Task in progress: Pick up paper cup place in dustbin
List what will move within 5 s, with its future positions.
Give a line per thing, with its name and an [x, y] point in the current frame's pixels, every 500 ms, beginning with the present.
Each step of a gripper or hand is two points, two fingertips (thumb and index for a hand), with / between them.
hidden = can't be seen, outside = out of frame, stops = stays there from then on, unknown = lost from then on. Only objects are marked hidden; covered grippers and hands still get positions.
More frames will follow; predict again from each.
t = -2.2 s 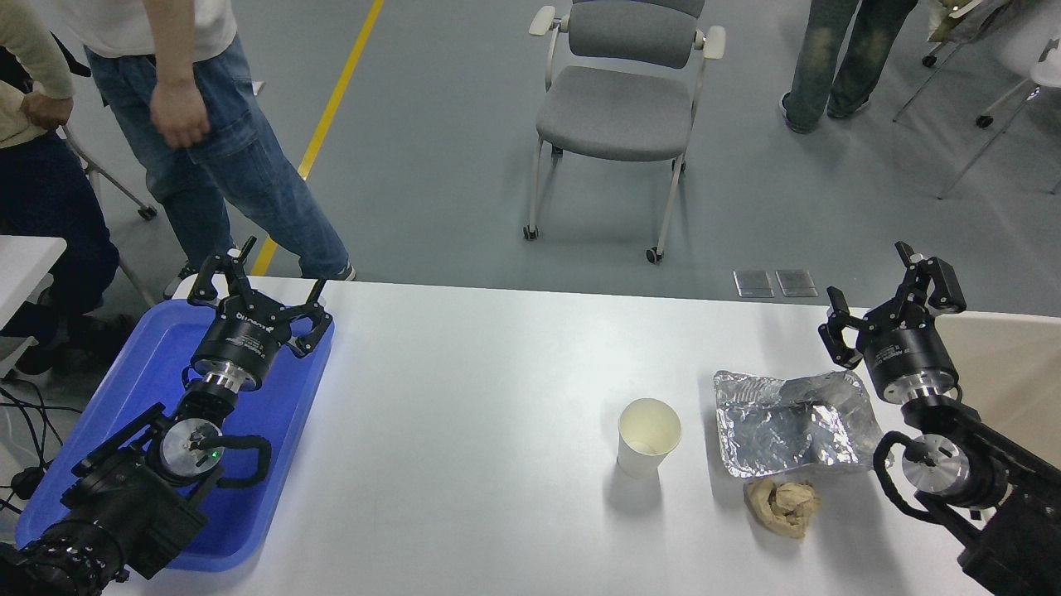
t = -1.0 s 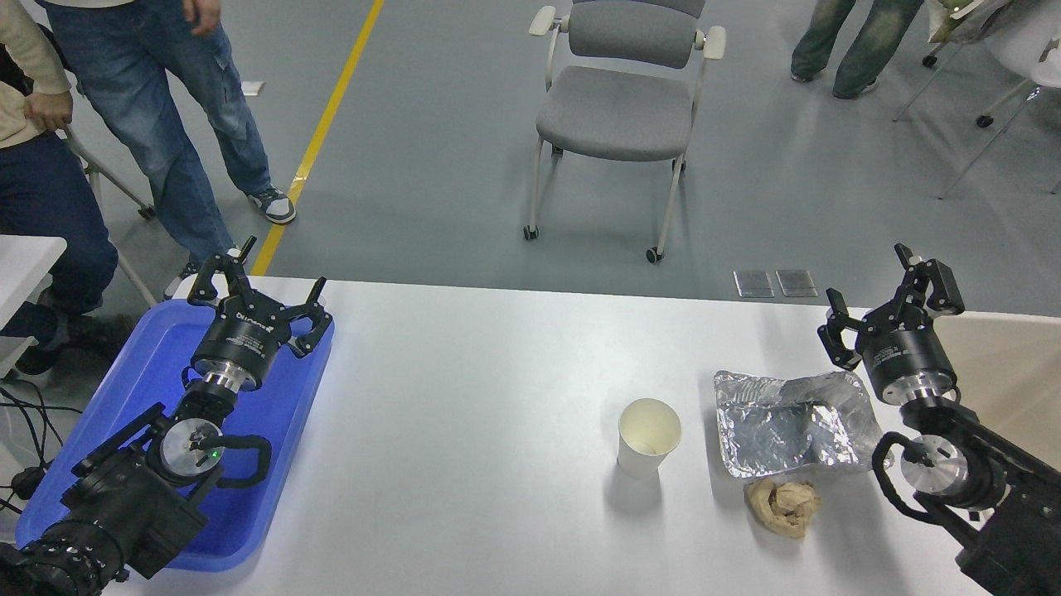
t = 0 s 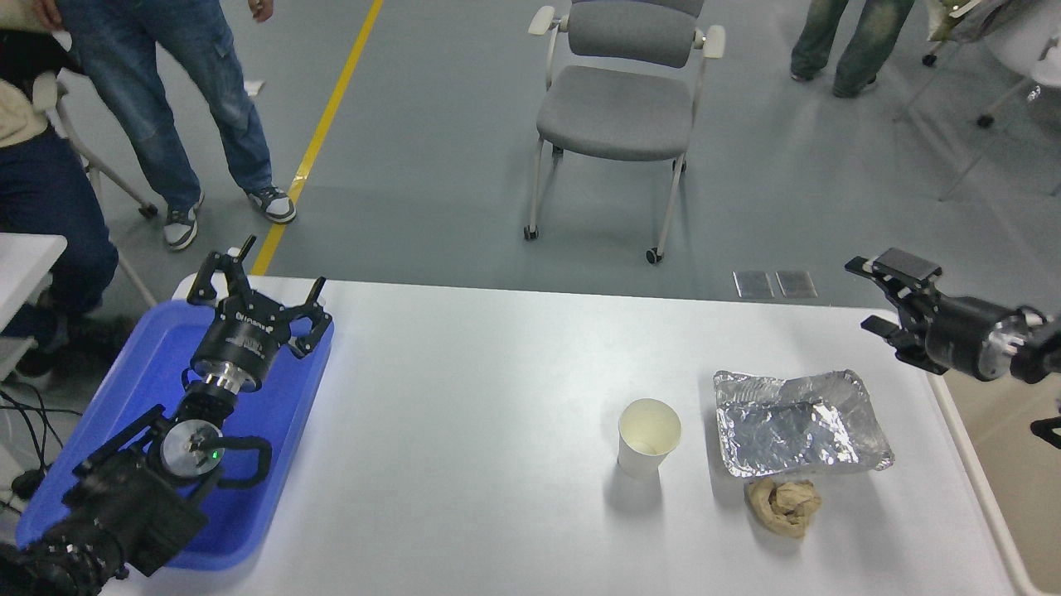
standing person's left hand: [58, 20]/[48, 30] [38, 33]/[28, 40] outside [42, 69]/[35, 80] [82, 69]/[75, 82] [72, 66]/[66, 78] [52, 72]/[46, 86] stops
standing person's right hand: [254, 10]/[260, 22] [195, 12]/[205, 23] [152, 12]/[163, 24] [205, 8]/[211, 18] [270, 16]/[277, 28] [254, 25]/[264, 38] outside outside [140, 5]/[165, 8] stops
robot's right gripper: [849, 266]/[864, 320] [795, 291]/[846, 331] [797, 293]/[878, 305] [760, 264]/[847, 255] [722, 264]/[807, 246] [684, 320]/[763, 302] [673, 378]/[745, 368] [653, 406]/[716, 397] [640, 421]/[699, 412] [641, 428]/[687, 420] [675, 435]/[675, 435]

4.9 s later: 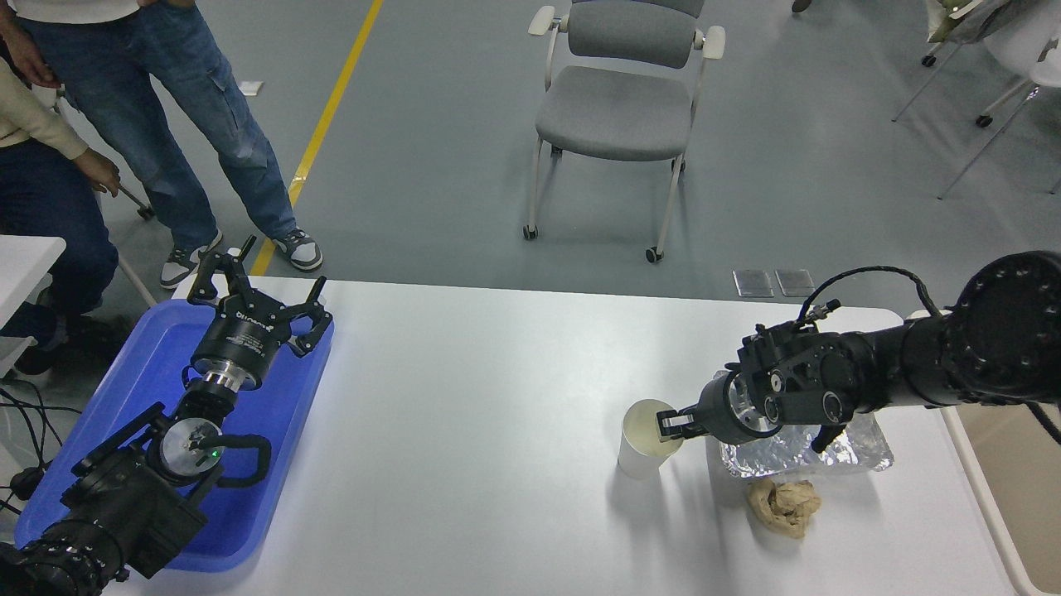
white paper cup: [650, 437] [663, 424] [714, 391] [760, 342] [799, 280] [886, 268] [1031, 302] hidden hidden hidden hidden
seated person's hand: [114, 171]/[116, 194] [114, 171]/[116, 194] [113, 169]/[115, 192] [113, 168]/[115, 191] [114, 170]/[116, 192] [82, 172]/[98, 200] [88, 196]/[103, 221] stops
robot's right gripper: [674, 432]/[674, 432] [682, 428]/[682, 428] [733, 394]/[733, 394] [796, 351]/[796, 351] [829, 274]/[829, 274] [919, 274]/[919, 274] outside outside outside outside outside

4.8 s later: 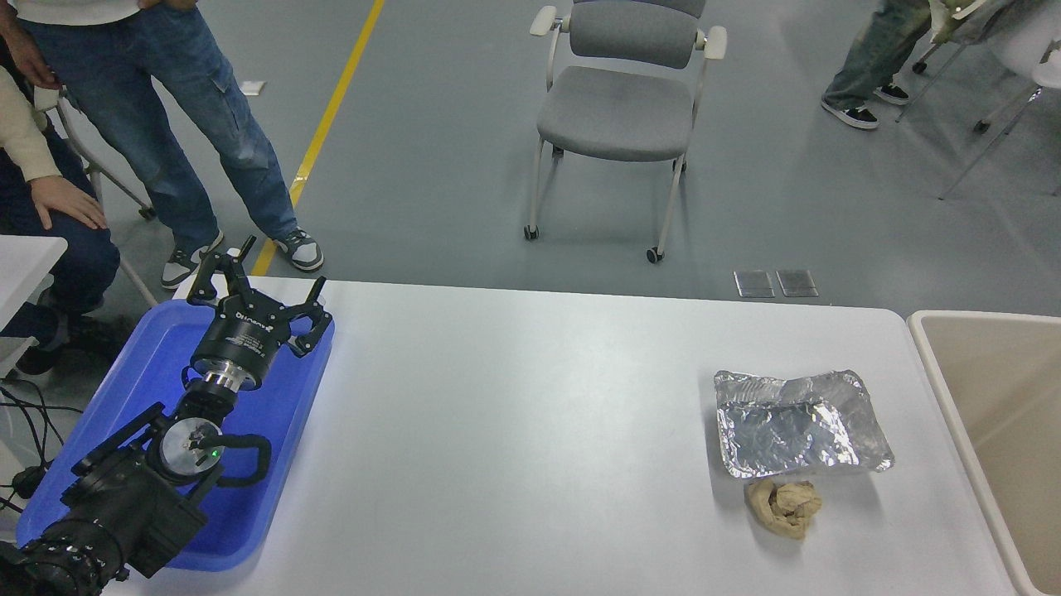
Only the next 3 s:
seated person's hand: [86, 195]/[103, 222] [85, 195]/[103, 222] [86, 194]/[104, 222] [104, 150]/[120, 175] [112, 124]/[130, 145] [108, 134]/[128, 159] [108, 142]/[123, 172]
robot's right gripper: outside outside outside outside [1003, 374]/outside [921, 380]/[1012, 403] [879, 346]/[978, 346]

